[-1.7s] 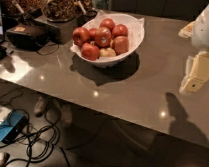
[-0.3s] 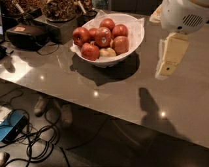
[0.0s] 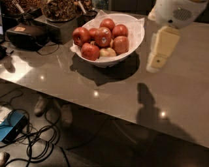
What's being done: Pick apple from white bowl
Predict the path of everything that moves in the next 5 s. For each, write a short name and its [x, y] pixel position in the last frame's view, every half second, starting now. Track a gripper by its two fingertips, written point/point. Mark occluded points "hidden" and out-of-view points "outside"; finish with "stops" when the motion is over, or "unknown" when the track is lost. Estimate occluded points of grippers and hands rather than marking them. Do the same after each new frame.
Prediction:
robot gripper with yellow fingers: [150, 71]/[149, 18] [136, 59]/[138, 9] [124, 51]/[128, 5] [114, 46]/[118, 5] [105, 42]/[108, 7] [103, 39]/[106, 11] [100, 36]/[103, 13] [97, 34]/[100, 15] [97, 35]/[102, 17] [96, 36]/[103, 18] [97, 37]/[105, 20]

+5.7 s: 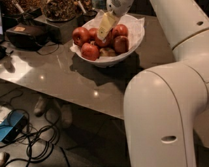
robot gripper with yellow fingers: [100, 39]/[108, 23] [101, 42]/[110, 26] [101, 43]/[110, 28] [102, 43]/[109, 30] [102, 44]/[109, 32] [102, 44]/[108, 32] [102, 44]/[108, 32] [102, 44]/[108, 32] [101, 45]/[110, 32] [100, 45]/[112, 32] [98, 46]/[114, 31]

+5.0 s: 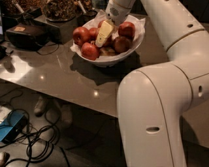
red apple with stickers: [104, 37] [104, 37] [104, 37] [101, 34] [105, 37] [104, 38] [104, 38] [103, 37] stops
robot gripper with yellow fingers: [98, 46]/[114, 31] [101, 45]/[110, 32] [102, 45]/[108, 33] [99, 39]/[105, 28] [97, 34]/[102, 25] [99, 30]/[102, 25] [99, 28]/[102, 25] [94, 31]/[103, 22] [89, 35]/[105, 19] [90, 36]/[106, 22] [90, 36]/[105, 23]

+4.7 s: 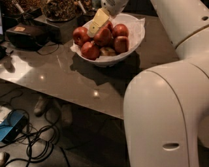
robot gripper with yellow fingers: [90, 36]/[106, 23] [91, 36]/[105, 24] [92, 36]/[104, 24] [93, 36]/[103, 25] [94, 36]/[103, 26] [93, 36]/[103, 26] [93, 36]/[103, 25] [94, 35]/[102, 26] [93, 36]/[103, 25] [91, 38]/[105, 25] [92, 41]/[107, 27]

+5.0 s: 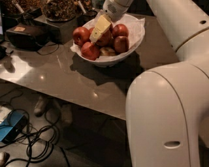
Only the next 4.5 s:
red apple with stickers: [103, 36] [103, 36] [103, 36] [103, 36] [103, 36] [102, 36] [102, 36] [98, 29] [92, 22] [85, 20]
robot gripper with yellow fingers: [92, 41]/[107, 27] [96, 41]/[106, 29] [96, 42]/[106, 30] [96, 44]/[107, 32] [96, 47]/[108, 33] [98, 45]/[106, 34] [99, 45]/[106, 34] [94, 38]/[102, 27] [88, 31]/[96, 20] [81, 29]/[89, 18]

